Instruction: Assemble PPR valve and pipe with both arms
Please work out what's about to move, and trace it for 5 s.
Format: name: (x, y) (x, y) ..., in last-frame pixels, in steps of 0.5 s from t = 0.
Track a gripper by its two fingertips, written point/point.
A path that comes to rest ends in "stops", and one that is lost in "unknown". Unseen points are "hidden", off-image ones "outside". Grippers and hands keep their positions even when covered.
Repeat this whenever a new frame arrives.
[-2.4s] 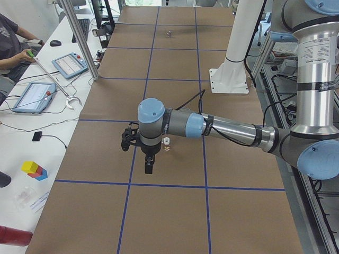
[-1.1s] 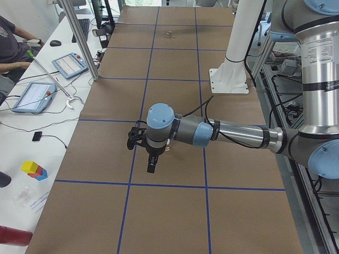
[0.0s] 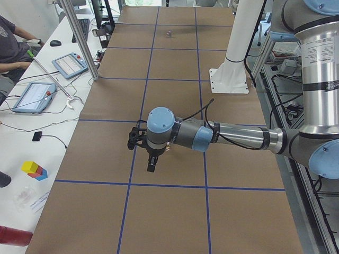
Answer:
robot's left gripper: (151, 168)/(156, 150) (152, 164)/(157, 145) (153, 158)/(158, 141) (152, 147)/(156, 132) (158, 144)/(162, 131) (161, 144)/(165, 131) (164, 145)/(168, 133) (166, 145)/(169, 135) (166, 145)/(168, 135) stops

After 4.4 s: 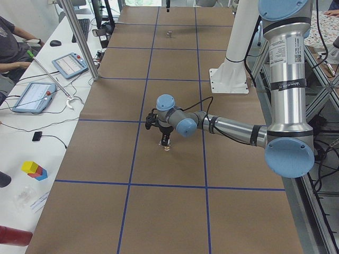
white and brass PPR valve: (166, 143) (166, 141) (167, 138) (167, 135) (163, 107) (158, 82) (149, 75) stops
robot's left gripper: (166, 145)/(168, 135) (166, 145)/(168, 136) (166, 143)/(168, 138) (166, 130)/(166, 125) (160, 99)/(160, 94) (158, 77)/(158, 74) (150, 72)/(150, 69) stops
robot's right gripper: (169, 13)/(168, 9) (169, 13)/(168, 9) (169, 13)/(168, 10) (169, 13)/(168, 10) (169, 14)/(168, 10) (167, 15)/(167, 11) (164, 18)/(163, 14) (158, 18)/(157, 14) stops

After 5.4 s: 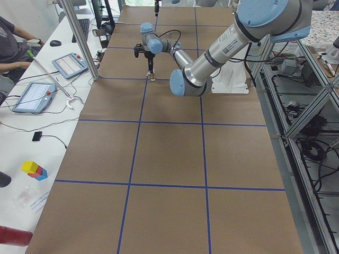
small metal pipe fitting: (169, 34) (169, 34) (169, 34) (169, 34) (169, 34) (169, 34) (169, 34) (167, 34) (164, 34) (161, 34) (155, 37)
robot's left gripper: (152, 73)/(152, 67) (152, 71)/(152, 64) (154, 84)/(155, 75) (153, 88)/(154, 80) (153, 89)/(154, 80) (153, 89)/(154, 80) (153, 89)/(154, 80) (153, 89)/(154, 80) (153, 89)/(154, 80) (152, 91)/(154, 82) (151, 100)/(153, 91)
robot's right gripper: (157, 17)/(156, 13) (158, 17)/(157, 13) (167, 25)/(167, 20) (172, 31)/(171, 26) (170, 34)/(169, 29) (170, 35)/(170, 30) (170, 35)/(170, 31) (171, 35)/(171, 33) (171, 35)/(171, 33) (165, 35)/(165, 33) (153, 36)/(154, 35)

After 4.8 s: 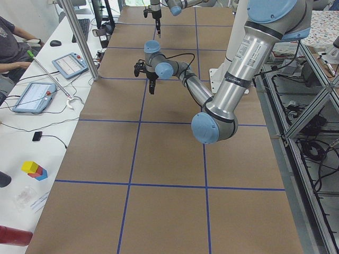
small metal pipe fitting: (159, 34) (152, 42) (147, 51) hidden hidden hidden hidden hidden hidden hidden hidden
robot's left gripper: (152, 95)/(154, 86) (151, 105)/(153, 96) (153, 109)/(155, 99) stops
robot's right gripper: (159, 35)/(159, 33) (149, 41)/(149, 39) (145, 52)/(146, 51) (149, 60)/(150, 59) (151, 63)/(152, 61) (151, 64)/(152, 62) (151, 65)/(152, 63) stops

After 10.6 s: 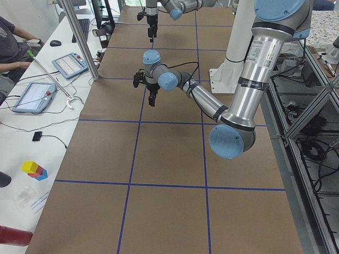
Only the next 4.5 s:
robot's left gripper: (153, 106)/(156, 94) (153, 114)/(157, 102) (147, 137)/(153, 124) (145, 150)/(152, 135) (145, 149)/(152, 134) (145, 148)/(152, 132) (143, 145)/(151, 130) stops
robot's right gripper: (151, 45)/(155, 40) (158, 26)/(159, 21) (163, 13)/(161, 8) (163, 9)/(162, 5) stops

